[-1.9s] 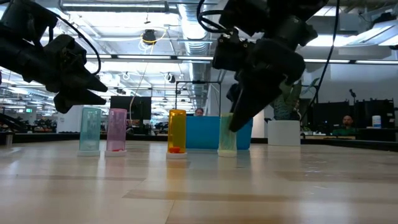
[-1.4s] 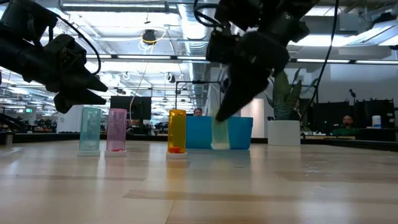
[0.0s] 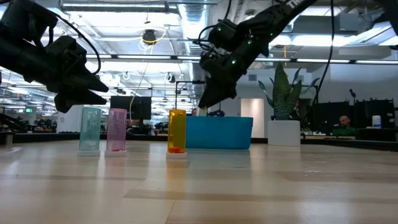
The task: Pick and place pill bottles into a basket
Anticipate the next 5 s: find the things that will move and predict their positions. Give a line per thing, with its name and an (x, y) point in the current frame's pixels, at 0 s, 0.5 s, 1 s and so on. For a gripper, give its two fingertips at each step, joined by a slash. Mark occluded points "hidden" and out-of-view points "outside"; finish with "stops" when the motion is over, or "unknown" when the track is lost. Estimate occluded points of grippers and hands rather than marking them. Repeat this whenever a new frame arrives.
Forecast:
robot's right gripper: (200, 106)/(202, 107) (200, 109)/(202, 111) (198, 119)/(200, 121) (201, 121)/(205, 123) (200, 96)/(205, 101) outside outside outside outside outside/(325, 3) (323, 41)/(315, 50)

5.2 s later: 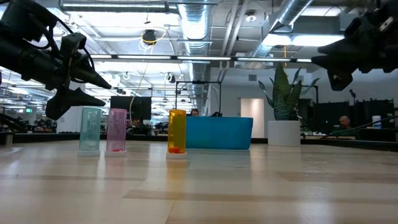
teal pill bottle: (90, 132) (90, 132) (90, 132) (90, 132) (90, 132) (90, 132) (90, 132) (86, 132) (114, 97) (150, 77) (178, 92)
pink pill bottle: (116, 133) (116, 133) (116, 133) (116, 133) (116, 133) (116, 133) (116, 133) (116, 133) (129, 133) (133, 133) (133, 133)
robot's left gripper: (105, 104)/(110, 90) (108, 91)/(110, 73) (81, 72)/(68, 58) (81, 107)/(58, 98) (95, 111)/(72, 104) (100, 109)/(75, 103) (105, 120)/(82, 116) (98, 119)/(83, 114) (116, 94)/(109, 88) (152, 61)/(152, 57) (187, 81)/(188, 79)

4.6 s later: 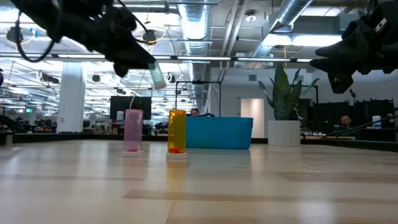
teal pill bottle: (157, 74) (183, 97) (198, 111) (197, 112) hidden hidden hidden hidden hidden hidden hidden
pink pill bottle: (133, 133) (133, 133) (133, 133) (133, 133) (133, 133) (133, 133) (133, 133) (133, 133) (136, 133) (184, 88) (198, 86)
robot's left gripper: (157, 67)/(156, 63) (193, 88)/(194, 85) (198, 104)/(199, 102) (198, 104)/(199, 101) (171, 82)/(168, 77) (126, 84)/(111, 75) (132, 104)/(117, 97) (140, 122)/(126, 118) (146, 122)/(139, 120) (188, 78)/(186, 75) (199, 68)/(201, 66)

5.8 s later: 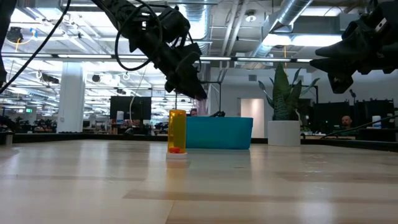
robot's left gripper: (203, 100)/(205, 98) (202, 100)/(204, 99) (204, 98)/(206, 97) (203, 99)/(206, 97) (212, 76)/(216, 75) (212, 22)/(213, 18) outside (197, 7)/outside (195, 29)/(195, 16) (184, 80)/(183, 78) (182, 99)/(183, 98)

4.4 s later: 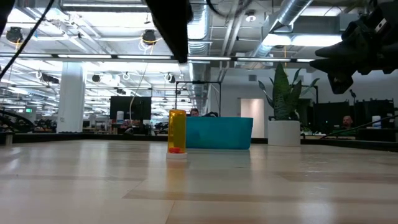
orange pill bottle: (177, 134) (177, 134) (177, 134) (185, 127) (194, 118) (207, 98) (216, 64) (202, 78) (202, 90) (206, 100) (202, 102)
robot's left gripper: (182, 67)/(180, 62) (187, 98)/(188, 98) (179, 102)/(178, 102) (168, 130)/(165, 135) (174, 129)/(174, 132) (204, 88)/(207, 88) (213, 69)/(216, 67) (201, 75)/(203, 73) (203, 86)/(206, 84) (206, 97)/(208, 96) (201, 100)/(203, 99)

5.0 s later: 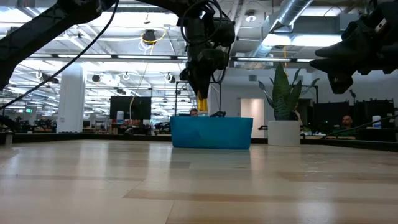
robot's left gripper: (201, 100)/(203, 99) (201, 100)/(203, 99) (202, 100)/(205, 99) (202, 100)/(205, 99) (201, 107)/(203, 106) (200, 108)/(203, 107) (200, 108)/(205, 106) (204, 102)/(210, 99) (190, 64)/(196, 59) (168, 36)/(172, 30) outside

